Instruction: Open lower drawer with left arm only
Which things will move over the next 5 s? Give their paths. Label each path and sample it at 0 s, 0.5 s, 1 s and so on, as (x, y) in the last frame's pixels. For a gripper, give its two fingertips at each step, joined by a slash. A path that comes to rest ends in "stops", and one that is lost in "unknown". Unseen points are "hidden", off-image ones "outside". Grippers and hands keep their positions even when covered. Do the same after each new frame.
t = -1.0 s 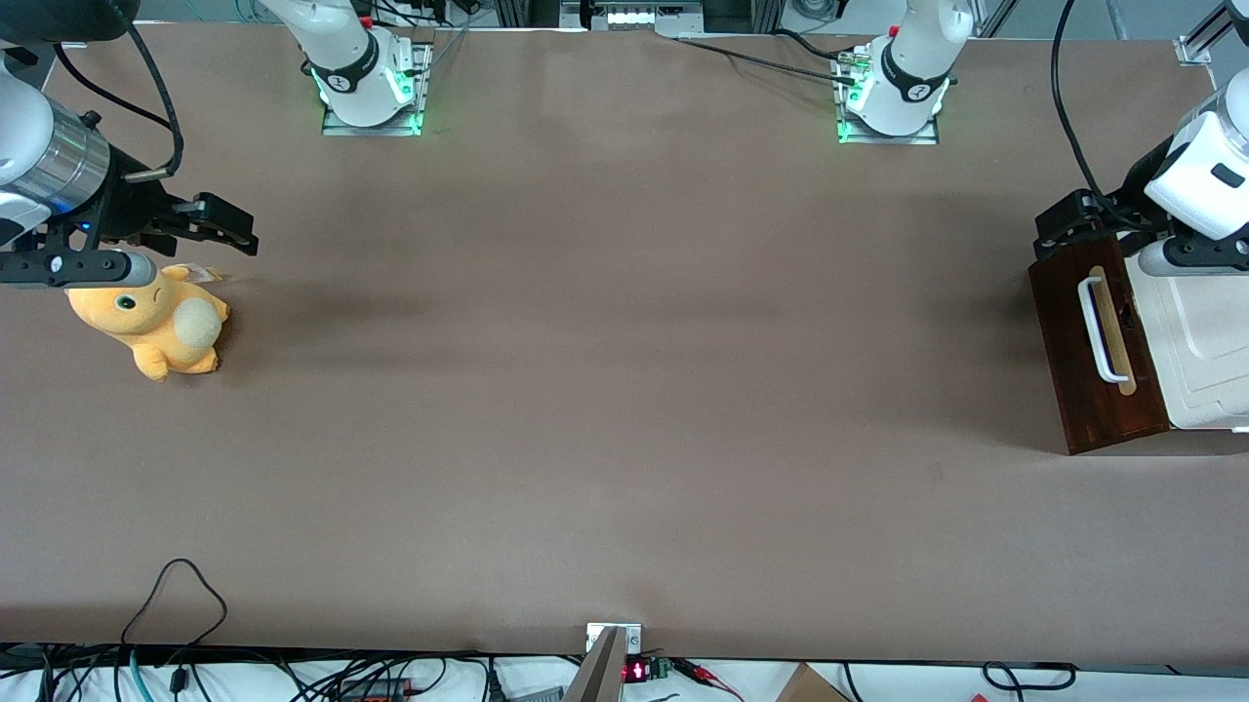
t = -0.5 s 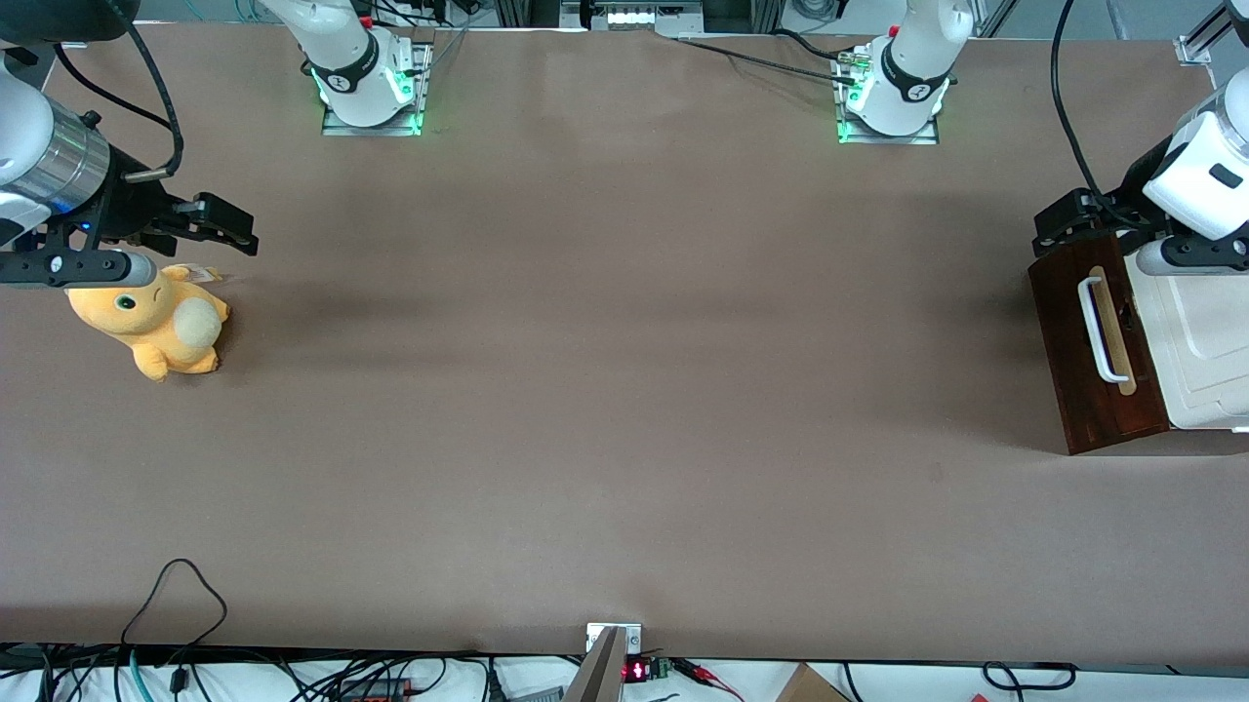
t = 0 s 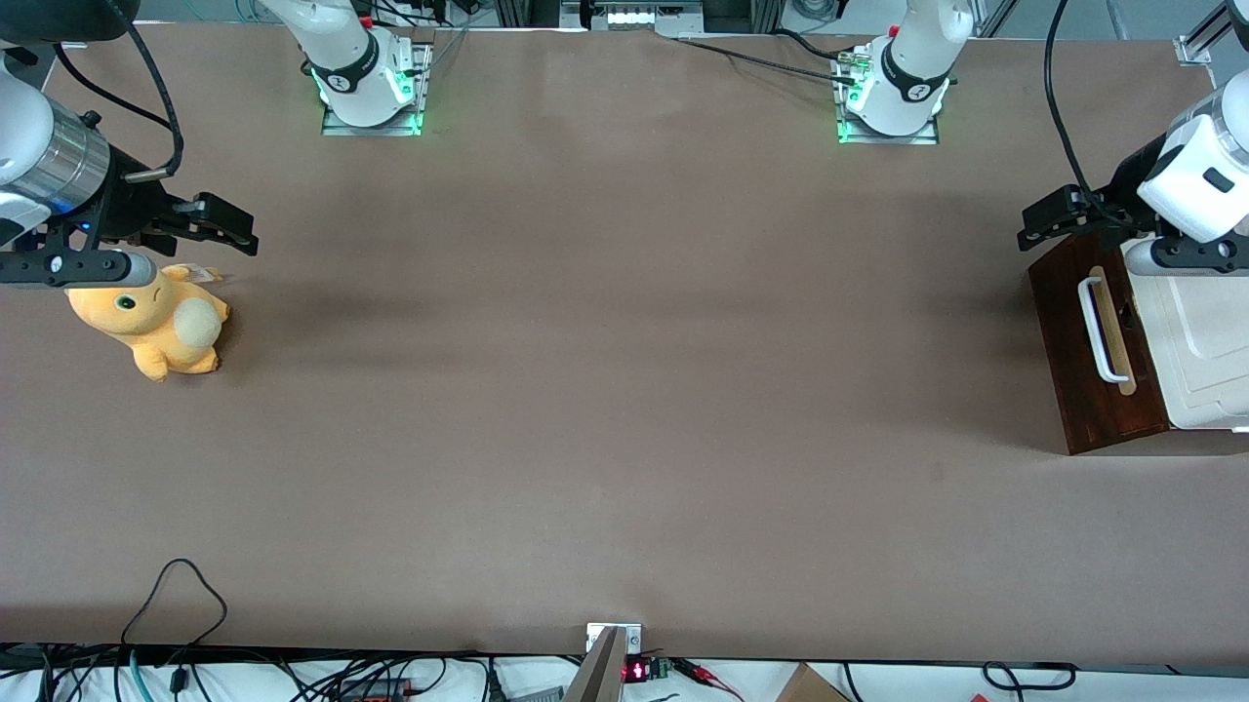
gripper: (1022, 244)/(1097, 245) (1007, 250)/(1088, 238) (962, 260)/(1033, 234) (974, 276)/(1035, 254) (1018, 293)/(1074, 274) (1053, 311)/(1102, 298) (1060, 317)/(1109, 307) (1069, 319)/(1115, 309) (1087, 318)/(1116, 311) (1097, 317)/(1108, 315) (1093, 319)/(1104, 316)

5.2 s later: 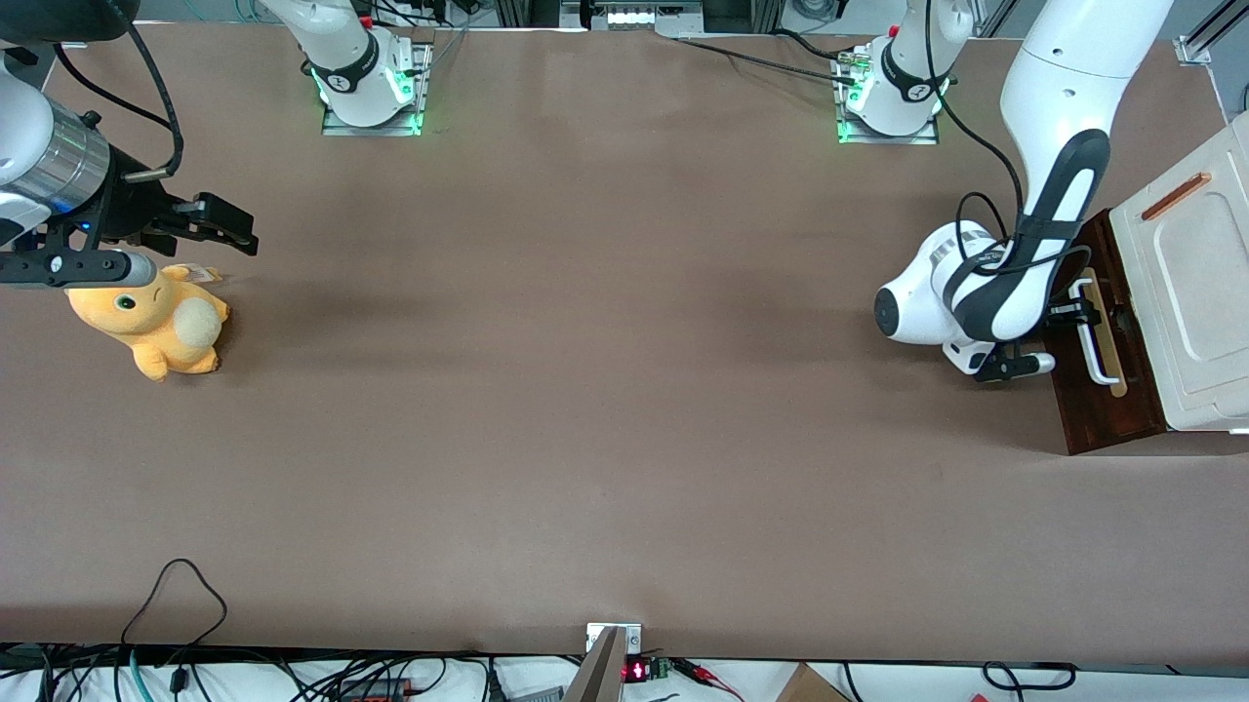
wooden lower drawer with white handle: (1161, 330) (1148, 330) (1120, 331) (1108, 333) (1096, 333) stops
gripper: (1089, 319)/(1099, 317) (1074, 321)/(1084, 319) (1047, 324)/(1057, 321) (1034, 325)/(1044, 322) (1023, 325)/(1032, 323) (1007, 331)/(1029, 326) (974, 325)/(1026, 310) (937, 283)/(1007, 259) (984, 259)/(1066, 247) (1027, 257)/(1107, 255) (1035, 256)/(1116, 254)

